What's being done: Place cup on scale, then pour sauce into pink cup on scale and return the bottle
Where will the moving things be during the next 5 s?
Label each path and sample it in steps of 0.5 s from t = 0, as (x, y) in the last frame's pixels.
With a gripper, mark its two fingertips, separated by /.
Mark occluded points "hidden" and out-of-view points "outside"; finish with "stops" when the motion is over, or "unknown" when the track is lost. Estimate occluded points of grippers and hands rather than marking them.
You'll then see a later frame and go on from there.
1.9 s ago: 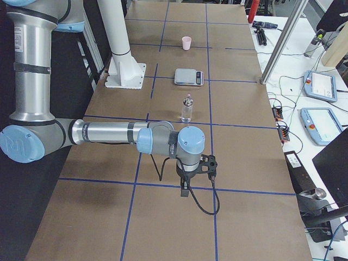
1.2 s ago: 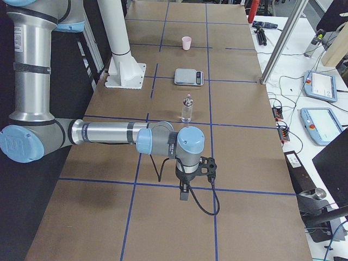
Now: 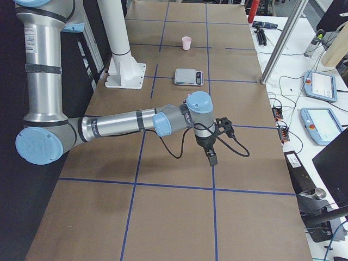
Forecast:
pink cup: (186, 43) (186, 43) (186, 43) (186, 43) (186, 43) (186, 43) (186, 42) (186, 48) (186, 56) (186, 64) (186, 69)
robot's left gripper: outside (211, 2)/(205, 5) (201, 19)/(199, 22) (193, 31)/(193, 34) (190, 34)/(190, 36) (187, 37)/(187, 39) (187, 38)/(187, 38) (188, 43)/(188, 43) (186, 59)/(186, 59) (186, 62)/(186, 62) (187, 63)/(187, 64)

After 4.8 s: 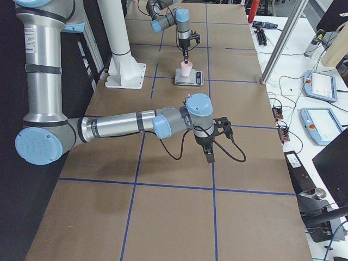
robot's left gripper: (187, 63)/(187, 63) (187, 61)/(188, 64) (194, 44)/(193, 50) (207, 15)/(202, 22) outside outside outside stops
robot's right gripper: (205, 144)/(210, 161) (205, 143)/(211, 160) (206, 135)/(211, 151) (202, 107)/(205, 124) (193, 87)/(193, 101) (183, 81)/(183, 94) (175, 89)/(174, 101) (177, 100)/(177, 111) (181, 105)/(181, 116) (184, 105)/(184, 117) (185, 105)/(186, 116)

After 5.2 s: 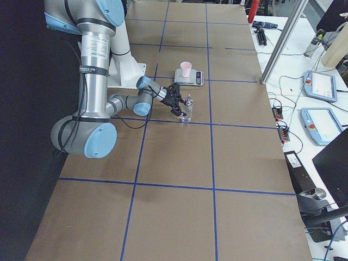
clear glass sauce bottle: (187, 110) (187, 110) (187, 110) (188, 107) (191, 103) (194, 97) (200, 86) (199, 80) (197, 74) stops
robot's right gripper: (186, 103)/(187, 114) (188, 103)/(188, 114) (189, 105)/(189, 115) (190, 106)/(190, 114) (193, 101)/(193, 108) (196, 94)/(197, 101) (201, 82)/(203, 88) (204, 75)/(207, 79) (198, 74)/(201, 73) (196, 75)/(199, 71) (198, 74)/(200, 68)

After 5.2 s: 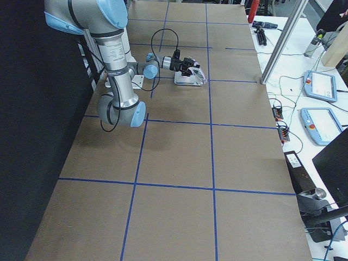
clear glass sauce bottle: (198, 73) (198, 73) (198, 72) (198, 71) (198, 71) (198, 71) (198, 71) (197, 71) (196, 67) (195, 62) (192, 60)
robot's right gripper: (198, 74)/(200, 68) (199, 74)/(200, 67) (199, 73)/(200, 65) (199, 73)/(200, 65) (199, 73)/(200, 64) (199, 73)/(200, 64) (199, 73)/(200, 64) (199, 72)/(199, 64) (197, 68)/(198, 63) (195, 61)/(197, 61) (192, 57)/(195, 61)

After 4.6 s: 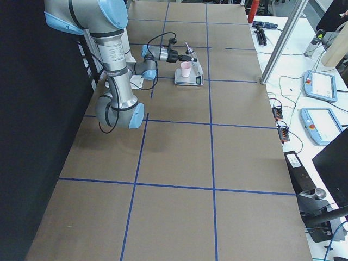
clear glass sauce bottle: (195, 62) (191, 60) (191, 76) (192, 95) (190, 103) (188, 105) (188, 107) stops
robot's right gripper: (194, 61)/(197, 61) (192, 58)/(195, 62) (191, 72)/(193, 78) (194, 90)/(195, 96) (192, 99)/(193, 107) (191, 102)/(191, 109) (191, 103)/(191, 110) (190, 104)/(191, 111) (190, 103)/(190, 111) (189, 101)/(189, 111) (183, 104)/(184, 114)

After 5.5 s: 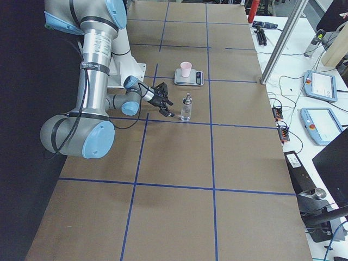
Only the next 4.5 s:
robot's right gripper: (173, 106)/(174, 116) (173, 111)/(175, 121) (181, 132)/(186, 144) (183, 153)/(189, 169) (180, 165)/(183, 185) (172, 171)/(172, 191) (170, 175)/(171, 195) stops

